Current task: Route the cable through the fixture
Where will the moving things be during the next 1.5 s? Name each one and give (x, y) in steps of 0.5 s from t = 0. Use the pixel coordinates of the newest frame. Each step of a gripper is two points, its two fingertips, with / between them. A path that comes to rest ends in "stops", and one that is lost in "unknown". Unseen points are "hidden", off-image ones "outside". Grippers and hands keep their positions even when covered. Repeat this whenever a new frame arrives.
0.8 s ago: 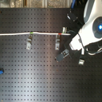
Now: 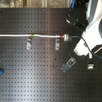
white cable with colored markers: (36, 35) (35, 35) (35, 35) (33, 34)
robot gripper: (74, 45)/(76, 47) (72, 44)/(74, 46) (72, 45)/(74, 47) (69, 45)/(71, 47)

